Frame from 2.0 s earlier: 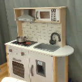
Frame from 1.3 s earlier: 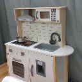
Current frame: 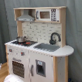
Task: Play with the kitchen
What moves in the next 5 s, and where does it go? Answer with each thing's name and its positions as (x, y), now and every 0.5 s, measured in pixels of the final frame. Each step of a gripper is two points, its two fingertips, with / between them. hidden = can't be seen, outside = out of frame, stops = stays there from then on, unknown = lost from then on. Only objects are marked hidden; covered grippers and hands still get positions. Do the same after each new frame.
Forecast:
gripper: outside/(1, 63) outside/(3, 62) outside/(4, 61) outside/(4, 59) (2, 52)/(6, 58) (6, 51)/(9, 57) (6, 49)/(10, 55) (8, 48)/(12, 54) (9, 48)/(12, 54) (11, 51)/(11, 51) (11, 50)/(11, 50)

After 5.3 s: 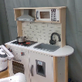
gripper: (11, 50)/(11, 50) (11, 50)/(11, 50) (11, 50)/(11, 50) (11, 50)/(11, 50) (11, 50)/(11, 50) (10, 50)/(10, 50) (8, 50)/(13, 50) (7, 49)/(12, 50) (7, 49)/(12, 51) (5, 51)/(11, 53) (4, 53)/(9, 56)

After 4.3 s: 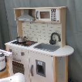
gripper: (6, 50)/(11, 52) (4, 52)/(10, 55) (2, 55)/(7, 58) (1, 56)/(6, 59) (0, 57)/(5, 61) (1, 58)/(6, 63) (3, 59)/(7, 65) (6, 59)/(10, 66) (9, 60)/(12, 68) (11, 62)/(13, 69) (12, 61)/(14, 68)

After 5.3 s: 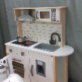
white oven door with window and gray handle: (19, 70) (19, 70) (19, 70) (18, 70) (17, 70) (16, 71) (14, 72) (12, 72) (10, 72) (9, 72) (9, 72)
gripper: (14, 60)/(16, 67) (16, 59)/(18, 66) (17, 58)/(18, 65) (19, 57)/(19, 64) (19, 61)/(19, 61) (16, 61)/(16, 61) (13, 62)/(13, 62) (11, 63)/(11, 63) (8, 63)/(8, 63) (7, 61)/(8, 65) (7, 61)/(8, 67)

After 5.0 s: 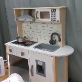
gripper: (7, 61)/(8, 67) (2, 59)/(3, 66) outside/(1, 65) outside/(1, 62) outside/(1, 58) outside/(2, 55) (1, 48)/(4, 54) (5, 48)/(8, 55) (7, 49)/(9, 55) (8, 48)/(10, 54) (9, 48)/(10, 54)

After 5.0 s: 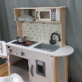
gripper: (9, 48)/(10, 54) (11, 50)/(11, 56) (12, 54)/(12, 59) (14, 56)/(14, 61) (15, 58)/(14, 62) (15, 60)/(16, 64) (17, 62)/(18, 66) (18, 63)/(19, 67) (17, 64)/(18, 68) (16, 64)/(17, 69) (16, 67)/(16, 67)

